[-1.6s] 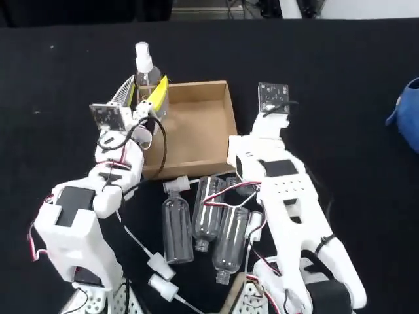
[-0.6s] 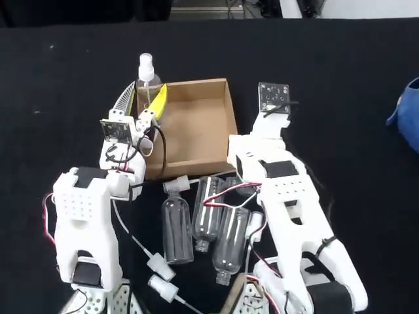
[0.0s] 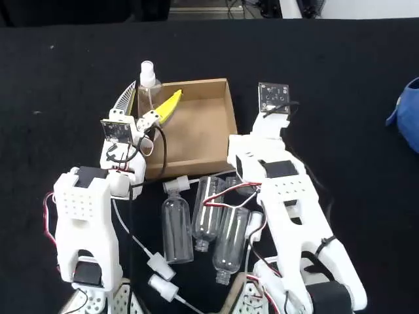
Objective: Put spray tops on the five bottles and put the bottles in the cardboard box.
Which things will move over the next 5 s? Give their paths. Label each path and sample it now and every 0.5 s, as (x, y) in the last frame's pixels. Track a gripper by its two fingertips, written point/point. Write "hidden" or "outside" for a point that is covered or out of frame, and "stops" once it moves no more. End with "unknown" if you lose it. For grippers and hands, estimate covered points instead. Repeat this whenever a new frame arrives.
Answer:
left gripper: (136, 81)/(181, 90) (135, 89)/(181, 96) (134, 97)/(180, 102) (127, 114)/(168, 116) (114, 140)/(141, 137) (103, 145)/(128, 141) (96, 147)/(120, 144) (96, 147)/(120, 144) (96, 147)/(120, 144) (96, 147)/(120, 144) (95, 149)/(124, 147)
right gripper: (252, 160)/(263, 159) (252, 161)/(263, 159) (252, 161)/(263, 159) (254, 160)/(265, 159) (257, 158)/(268, 157) (251, 150)/(262, 150) (244, 148)/(255, 148) (241, 149)/(252, 149) (238, 150)/(249, 150) (236, 152)/(247, 150) (249, 153)/(261, 151)

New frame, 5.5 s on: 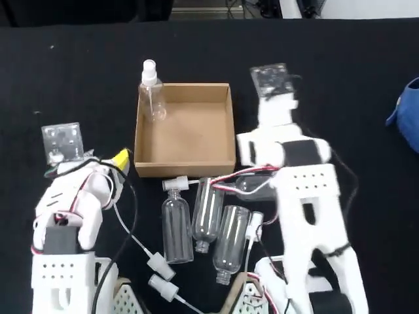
clear plastic bottle: (177, 228) (177, 228) (177, 228) (171, 231) (149, 224) (101, 221) (31, 213) (22, 237) (18, 237) hidden hidden
white spray top: (148, 251) (148, 251) (148, 251) (140, 262) stops
left gripper: (94, 151)/(127, 149) (143, 196)/(170, 198) (161, 217)/(194, 218) (159, 221)/(194, 226) (137, 213)/(168, 222) (93, 209)/(120, 221) (27, 204)/(55, 218) (13, 222)/(44, 242) (10, 224)/(43, 245) outside outside
right gripper: (263, 154)/(275, 152) (304, 167)/(315, 169) (304, 167)/(315, 169) (304, 167)/(315, 169) (303, 169)/(314, 171) (303, 169)/(314, 171) (303, 169)/(314, 171) (285, 166)/(297, 165) (200, 233)/(208, 220) (177, 255)/(185, 239) (155, 278)/(162, 258)

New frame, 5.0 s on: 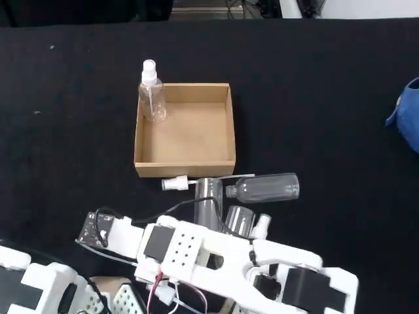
white spray top: (137, 264) hidden hidden hidden hidden (175, 229) (175, 229) (175, 229) (175, 229) hidden hidden
white spray top: (172, 298) (172, 298) (172, 298) (172, 298) (172, 298) (172, 298) (172, 298) (172, 298) (169, 301) (164, 305) (164, 305)
right gripper: (155, 278)/(162, 258) (153, 278)/(161, 261) (155, 274)/(162, 260) (158, 264)/(167, 252) (165, 252)/(175, 241) (164, 252)/(176, 241) (168, 258)/(179, 243) (165, 259)/(177, 247) (166, 246)/(175, 235) (173, 214)/(182, 202) (233, 182)/(245, 176)

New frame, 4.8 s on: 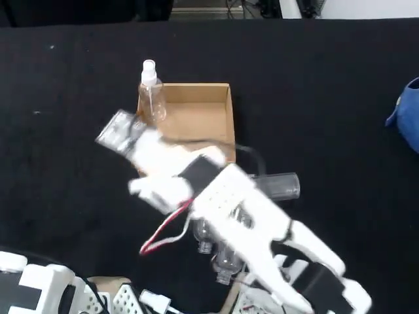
white spray top: (164, 305) (164, 305) (164, 305) (164, 305) (164, 305) (164, 305) (164, 305) hidden hidden hidden (183, 275)
right gripper: (181, 191)/(192, 181) (311, 169)/(325, 169) (321, 189)/(338, 188) (289, 183)/(310, 176) (194, 240)/(207, 223) (160, 285)/(169, 264) (154, 302)/(163, 281) (151, 310)/(161, 291) (151, 310)/(161, 295) (151, 310)/(160, 295) (160, 276)/(170, 263)

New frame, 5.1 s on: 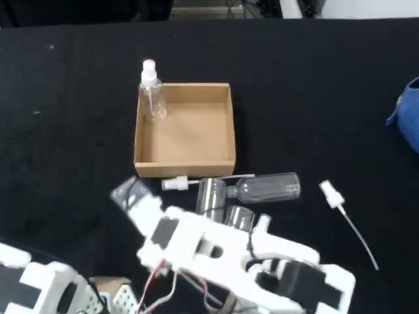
clear plastic bottle: hidden hidden (34, 209) (52, 203) (47, 203) (43, 204) (38, 208) (34, 214) (33, 218) (34, 222) (25, 223)
white spray top: (183, 275) hidden (334, 216) (333, 214) (330, 211) (328, 207) stops
left gripper: outside outside (28, 194)/(53, 203) (42, 192)/(73, 199) (36, 195)/(67, 201) (30, 197)/(60, 203) (23, 200)/(53, 204) (15, 205)/(44, 205) (17, 209)/(47, 211) (22, 214)/(53, 219) (12, 216)/(41, 223)
right gripper: (162, 267)/(172, 255) (196, 216)/(210, 210) (293, 193)/(307, 194) (324, 191)/(339, 194) (322, 188)/(336, 191) (319, 185)/(334, 188) stops

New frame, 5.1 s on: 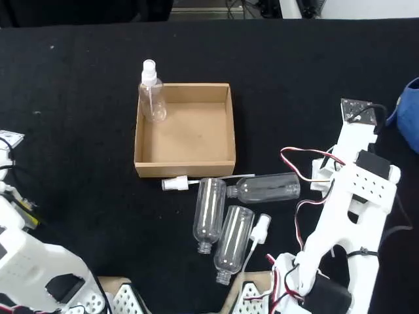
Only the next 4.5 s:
clear plastic bottle: (22, 224) (12, 229) (8, 228) (8, 207) (27, 211) (38, 215) (37, 214) (60, 200) (99, 177) (139, 154)
white spray top: (327, 206) (327, 206) (327, 206) hidden hidden hidden hidden hidden hidden (309, 78)
left gripper: (9, 216)/(38, 223) (2, 224)/(33, 238) (0, 222)/(26, 237) (0, 199)/(21, 212) (17, 204)/(41, 220) (29, 207)/(57, 224) (30, 205)/(59, 219) (52, 187)/(82, 202) (90, 159)/(125, 176) (128, 130)/(168, 150)
right gripper: (318, 184)/(333, 187) (318, 184)/(333, 187) (318, 184)/(333, 187) (319, 177)/(334, 180) (316, 181)/(330, 184) (314, 183)/(329, 186) (314, 183)/(329, 186) (312, 158)/(329, 163) (308, 115)/(329, 123) (304, 73)/(329, 83)

